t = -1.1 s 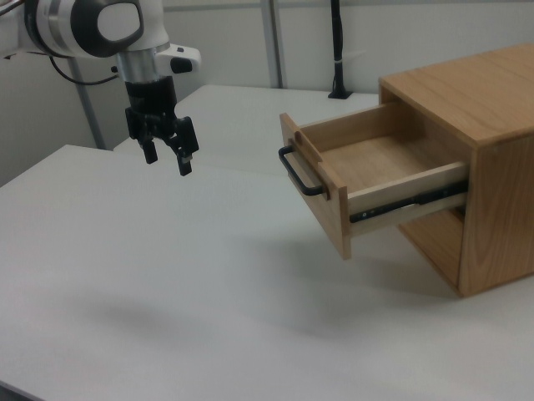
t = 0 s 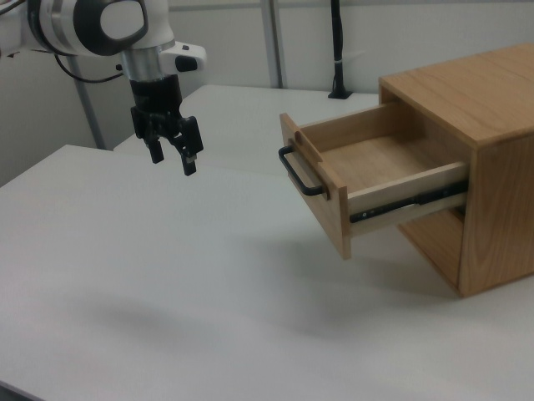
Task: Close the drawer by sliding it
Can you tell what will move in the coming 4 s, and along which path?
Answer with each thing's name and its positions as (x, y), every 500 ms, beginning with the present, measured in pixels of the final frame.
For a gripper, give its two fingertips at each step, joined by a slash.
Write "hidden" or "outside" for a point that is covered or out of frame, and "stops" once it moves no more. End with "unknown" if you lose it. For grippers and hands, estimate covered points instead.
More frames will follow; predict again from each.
wooden drawer with black handle: (374, 177) (374, 177) (374, 177) (413, 162) (460, 144) (478, 137) (481, 136) stops
gripper: (191, 174)/(161, 163) (181, 172)/(179, 169) (243, 176)/(243, 175) (311, 174)/(311, 173) (374, 148)/(374, 148) (397, 142)/(397, 141) (397, 133)/(396, 132) (300, 149)/(294, 143) (234, 168)/(205, 156)

